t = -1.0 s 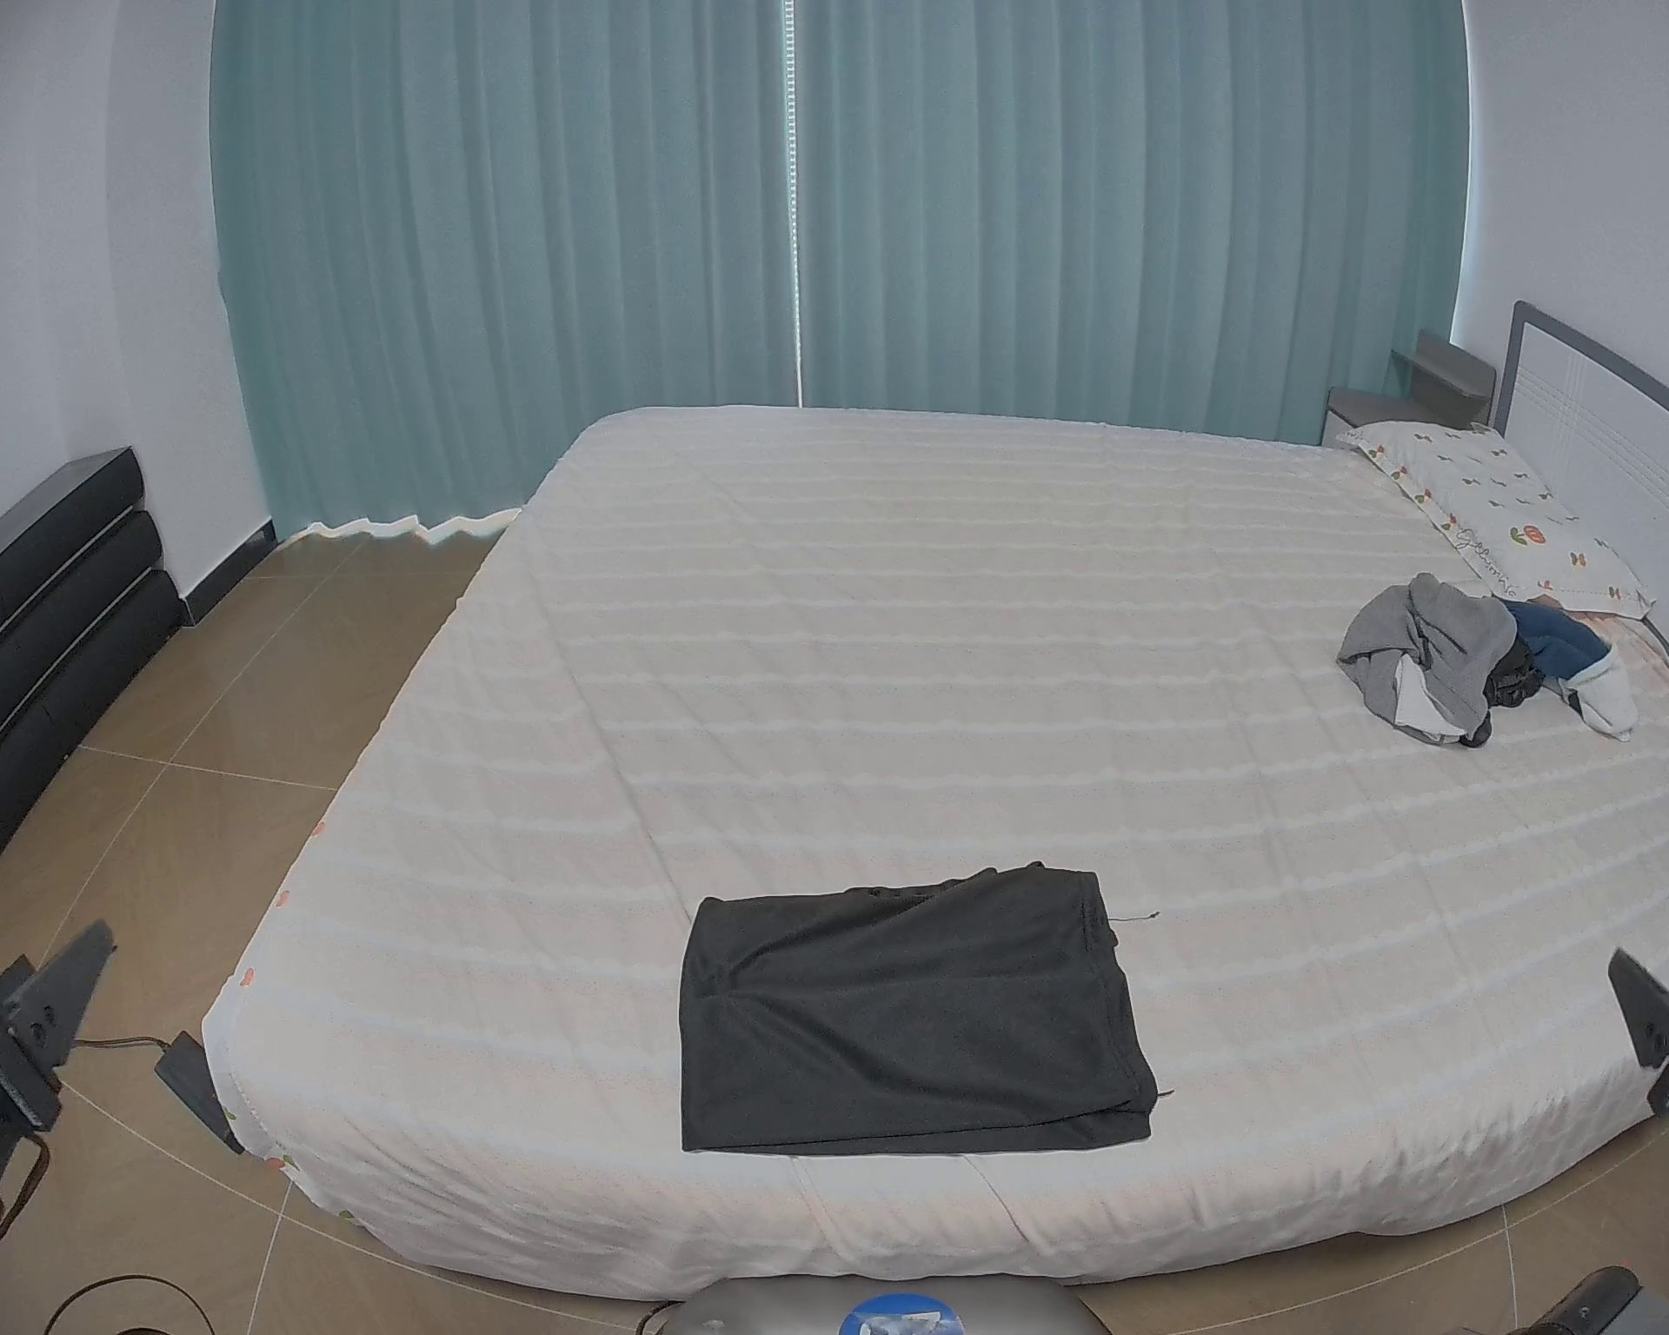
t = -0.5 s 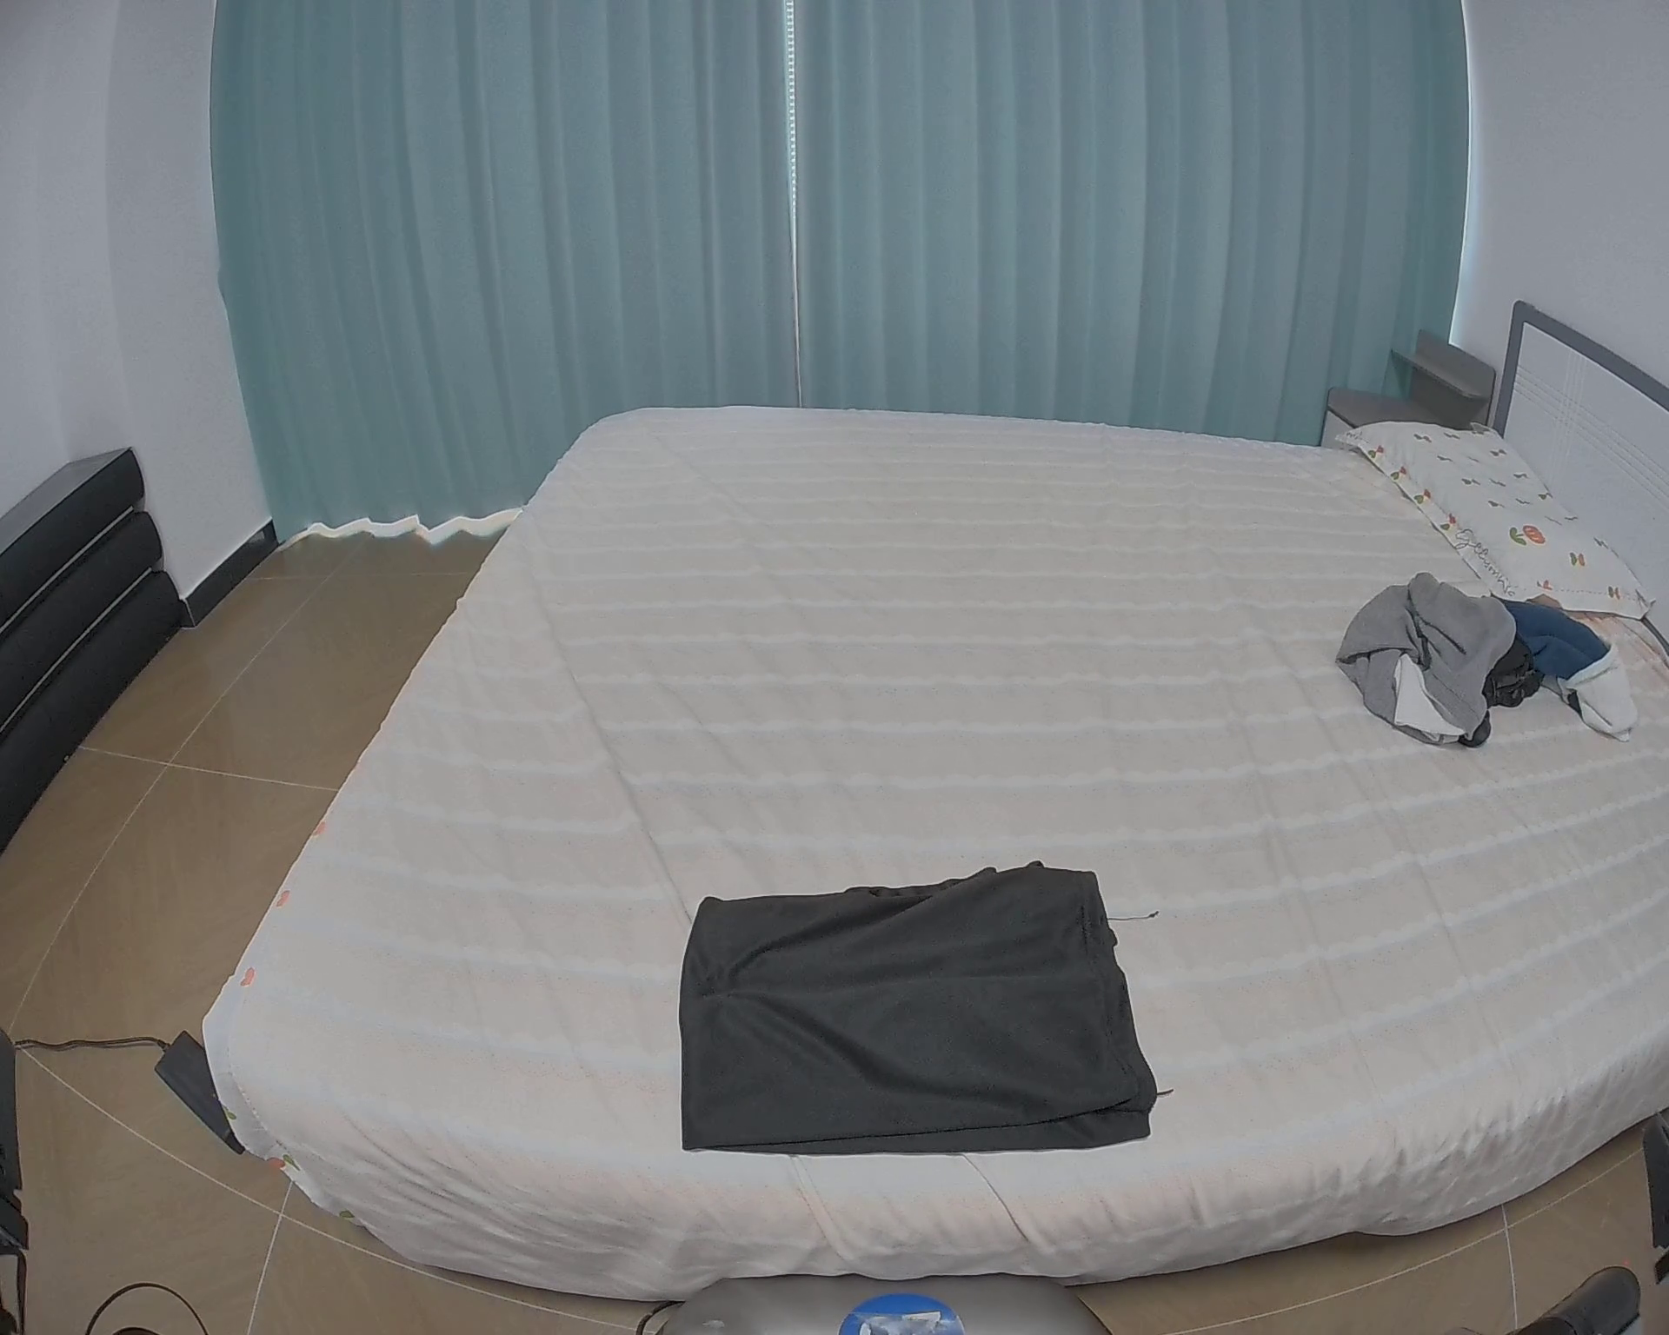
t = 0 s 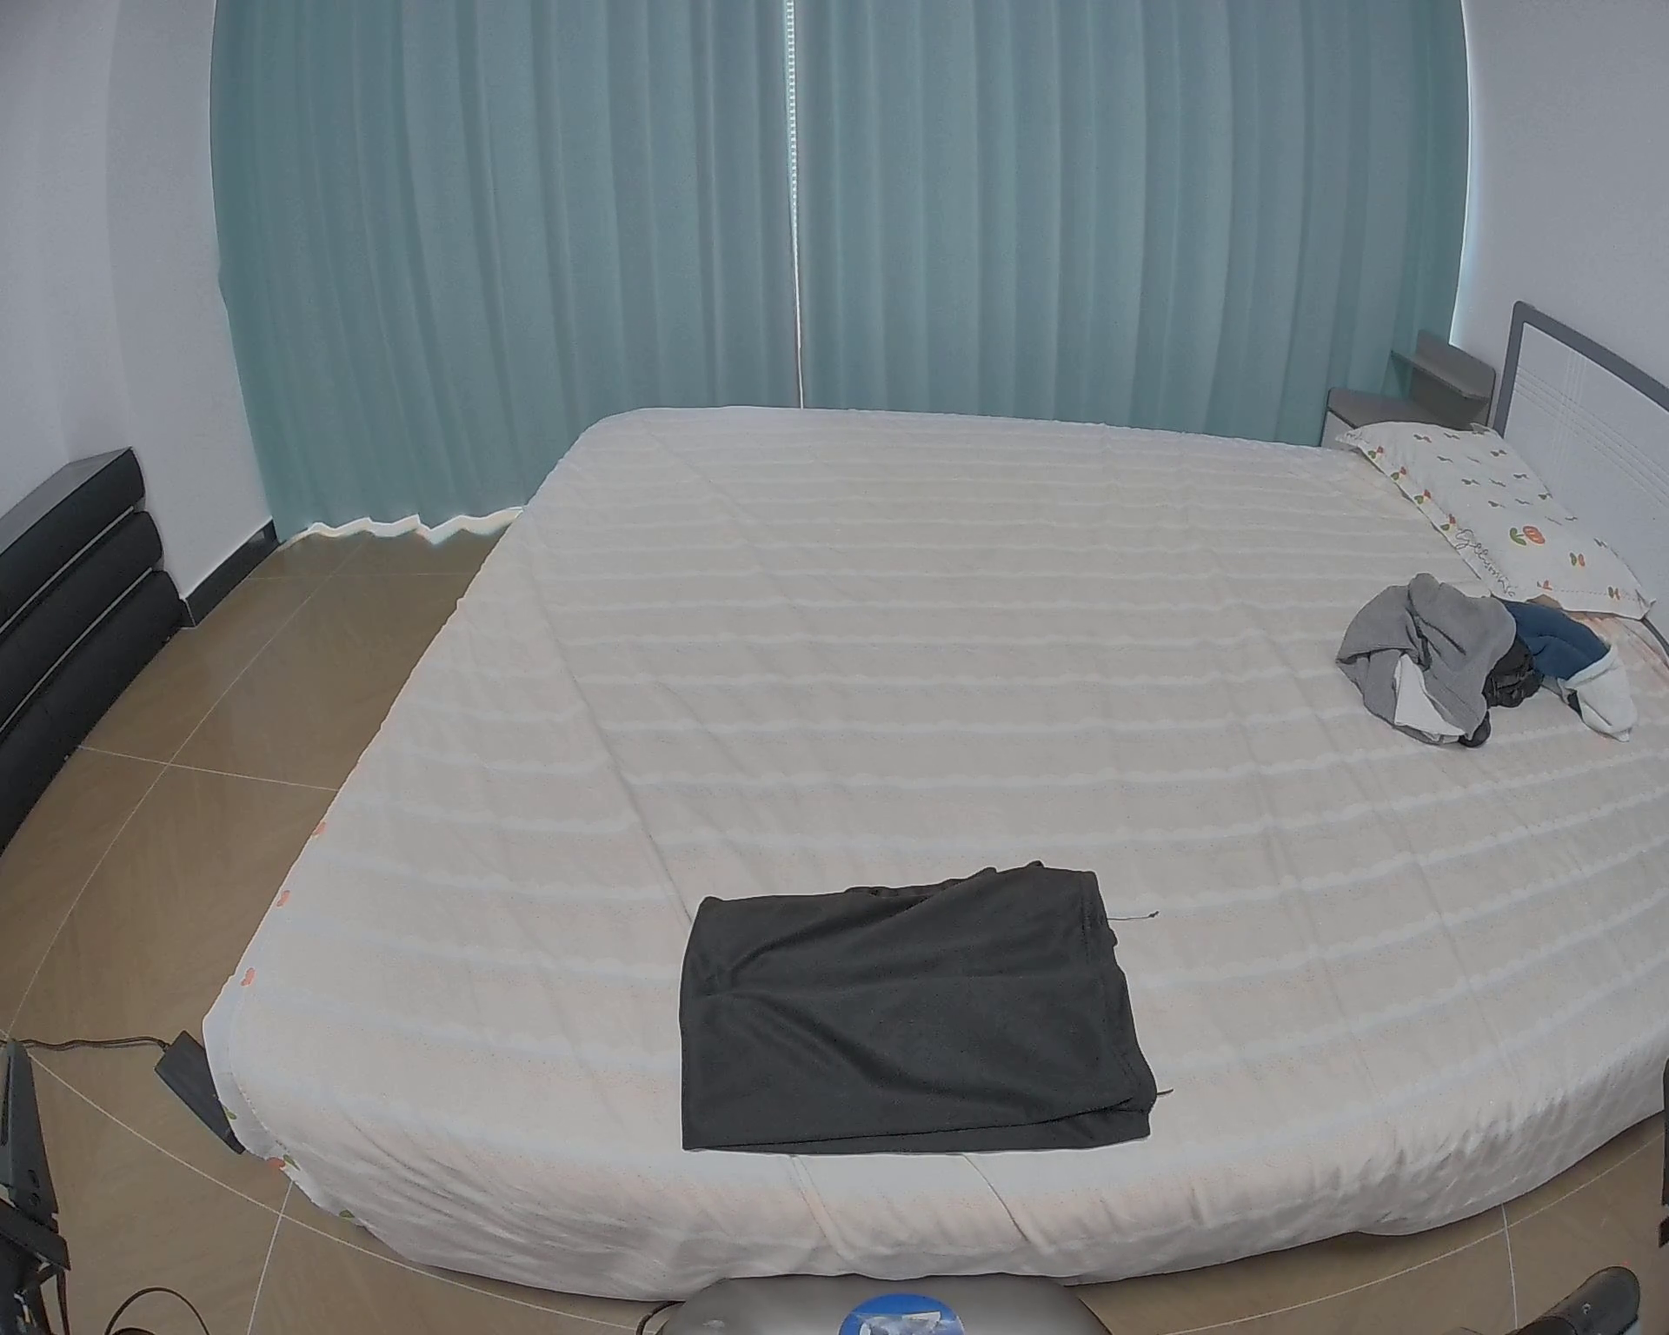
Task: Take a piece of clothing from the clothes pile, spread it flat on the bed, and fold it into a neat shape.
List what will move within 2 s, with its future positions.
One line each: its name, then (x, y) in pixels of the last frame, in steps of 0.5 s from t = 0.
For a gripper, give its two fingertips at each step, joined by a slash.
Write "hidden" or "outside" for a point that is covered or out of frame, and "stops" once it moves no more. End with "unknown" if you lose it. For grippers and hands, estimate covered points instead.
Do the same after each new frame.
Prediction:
robot's left gripper: outside/(26, 1049) (47, 1094)/(140, 1126) (83, 1102)/(186, 1168) (85, 1113)/(205, 1182) (79, 1113)/(190, 1169)
robot's right gripper: outside (1607, 1082)/outside (1585, 1104)/outside (1567, 1122)/(1659, 1060) (1566, 1123)/(1656, 1060)

